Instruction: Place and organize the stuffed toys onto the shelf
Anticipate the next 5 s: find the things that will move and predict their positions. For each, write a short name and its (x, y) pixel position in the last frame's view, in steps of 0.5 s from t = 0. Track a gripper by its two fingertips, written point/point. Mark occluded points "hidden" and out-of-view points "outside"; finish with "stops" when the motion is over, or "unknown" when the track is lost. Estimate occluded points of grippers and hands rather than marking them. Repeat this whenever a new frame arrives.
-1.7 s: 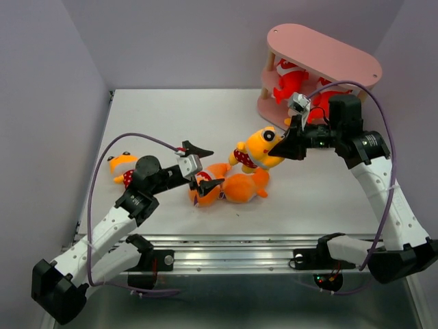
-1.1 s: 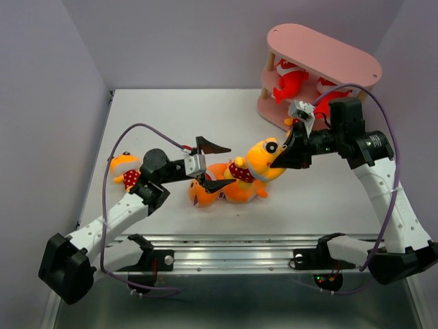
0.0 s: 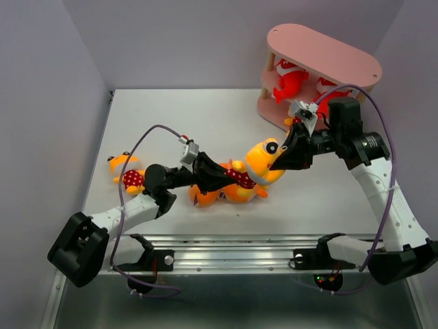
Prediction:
yellow frog plush in red dotted outfit: (257, 166) (250, 162) (259, 125) (262, 118) (251, 114) (254, 111) (264, 110) (270, 107) (277, 105) (284, 107) (286, 109)
yellow frog plush in red dotted outfit: (300, 119) (300, 119) (300, 119) (300, 119) (300, 119) (300, 119) (300, 119) (300, 119) (302, 119) (309, 122) (310, 124)
orange shark plush: (245, 186) (246, 185) (252, 172) (253, 169) stops
robot's left gripper: (237, 176)/(237, 179) (237, 177)/(237, 177) (244, 140)/(244, 140) (247, 130)/(248, 129) (236, 128)/(237, 128) (241, 121)/(241, 121) (252, 119)/(253, 119) (261, 119)/(261, 118) (269, 116)/(269, 115) (275, 117)/(276, 116) (278, 122)/(279, 122)
robot's right gripper: (268, 166)/(268, 164) (281, 152)/(295, 132) (315, 128)/(343, 117) (316, 128)/(346, 117) (317, 129)/(346, 119) (319, 128)/(348, 119) (320, 128)/(351, 119) (322, 128)/(353, 119) (324, 129)/(356, 119) stops

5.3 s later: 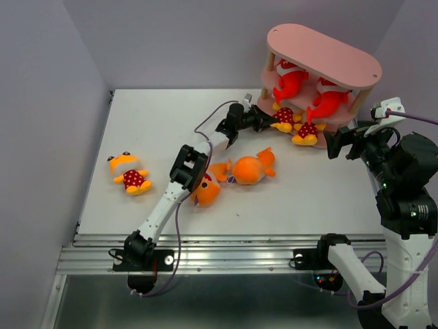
robot's left gripper: (277, 120)/(277, 120) (273, 117)/(274, 116) (273, 116)/(273, 115) (272, 121)/(274, 116) (269, 123)/(273, 110) (259, 128)/(264, 115) (240, 129)/(244, 117) (208, 112)/(224, 112) (175, 139)/(195, 148) (172, 163)/(190, 170) (175, 166)/(192, 172)
robot's right gripper: (326, 128)/(358, 120) (326, 128)/(358, 120) (327, 129)/(359, 120) (327, 129)/(359, 120) (327, 130)/(359, 121) (328, 129)/(360, 120) (309, 146)/(335, 128) (284, 176)/(291, 161) (264, 197)/(266, 175) (244, 188)/(246, 164) (246, 171)/(247, 168)

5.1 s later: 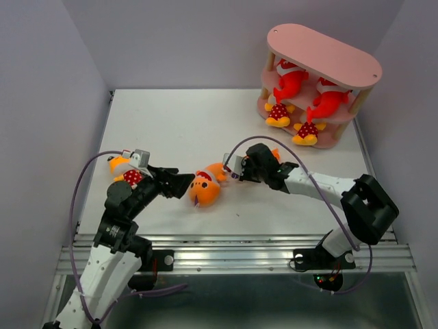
orange shark plush: (256, 167) (270, 136) (279, 118) (282, 123) (284, 127) (284, 129) (283, 131) (283, 132) (283, 133) (292, 114) (294, 85)
robot's left gripper: (177, 168)/(194, 173) (209, 169)/(222, 177) (236, 146)/(245, 161) (249, 132)/(253, 150) (259, 154)/(258, 164) (262, 156)/(259, 163) (266, 158)/(264, 163) (266, 161)/(265, 163) (262, 163)/(262, 164) (269, 146)/(269, 146) (279, 113)/(279, 114)
robot's right gripper: (248, 169)/(248, 169) (266, 134)/(266, 133) (286, 107)/(286, 106) (296, 108)/(296, 108) (298, 109)/(297, 109) (295, 113)/(295, 113) (294, 115)/(294, 115) (294, 117)/(294, 117) (303, 111)/(297, 111) (330, 88)/(348, 75) (317, 124)/(331, 110)

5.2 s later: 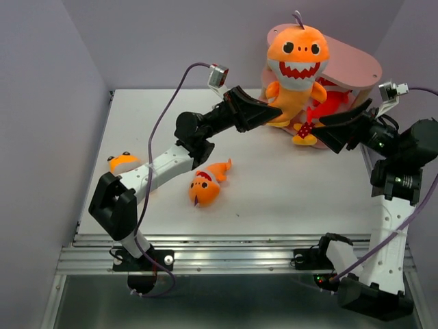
orange shark plush: (296, 73) (307, 76) (321, 80) (325, 74) (330, 68) (337, 61) (357, 54) (361, 55) stops
robot's left gripper: (281, 109)/(280, 110) (293, 111)/(292, 112) (304, 115)/(303, 116) (311, 117)/(310, 117) (310, 115)/(308, 118) (225, 93)/(229, 105) (200, 131)/(216, 148) (194, 136)/(211, 153) stops
robot's right gripper: (313, 126)/(321, 116) (320, 124)/(321, 109) (324, 114)/(324, 101) (327, 103)/(327, 97) (328, 99)/(328, 99) (339, 68)/(339, 68) (356, 60)/(357, 60) (360, 64)/(361, 66) stops

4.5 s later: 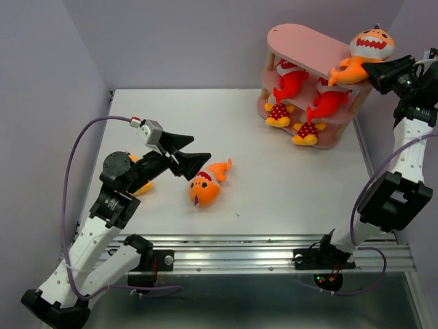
robot's left gripper: (193, 137)/(210, 153) (193, 137)/(210, 154) (193, 137)/(210, 154) (192, 137)/(209, 154) (191, 138)/(208, 154) (187, 140)/(205, 155) (191, 145)/(210, 156) (199, 165)/(216, 169) (189, 187)/(206, 184) (196, 190)/(212, 186) (197, 189)/(212, 185)
robot's right gripper: (363, 64)/(363, 66) (362, 64)/(362, 67) (362, 63)/(362, 68) (365, 58)/(366, 72) (367, 59)/(368, 75) (373, 71)/(379, 83) (349, 107)/(368, 105) (319, 149)/(334, 144) (308, 166)/(321, 157) (300, 169)/(312, 160) (300, 169)/(313, 160)

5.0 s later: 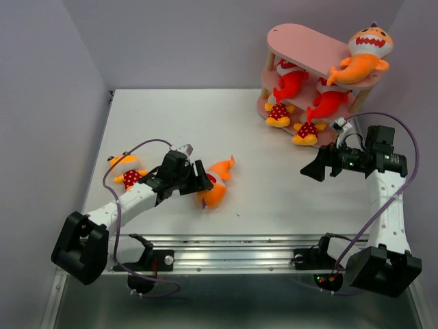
orange shark plush: (216, 184) (219, 184) (221, 186) (227, 185) (237, 183) (250, 186) (259, 198) (255, 198) (258, 195) (264, 177) (274, 137)
robot's left gripper: (197, 189)/(212, 185) (208, 188)/(208, 188) (210, 190)/(210, 190) (213, 193)/(213, 193) (225, 186)/(225, 186) (231, 184)/(231, 184) (243, 200)/(243, 200) (246, 194)/(246, 194) (248, 191)/(248, 191) (249, 168)/(253, 197) (220, 159)/(237, 185)
robot's right gripper: (300, 169)/(313, 160) (300, 170)/(313, 160) (300, 170)/(313, 160) (300, 170)/(313, 160) (306, 160)/(319, 146) (291, 162)/(298, 147) (266, 175)/(267, 160) (257, 198)/(257, 183) (255, 192)/(255, 191) (265, 182)/(265, 180) (279, 131)/(280, 130)

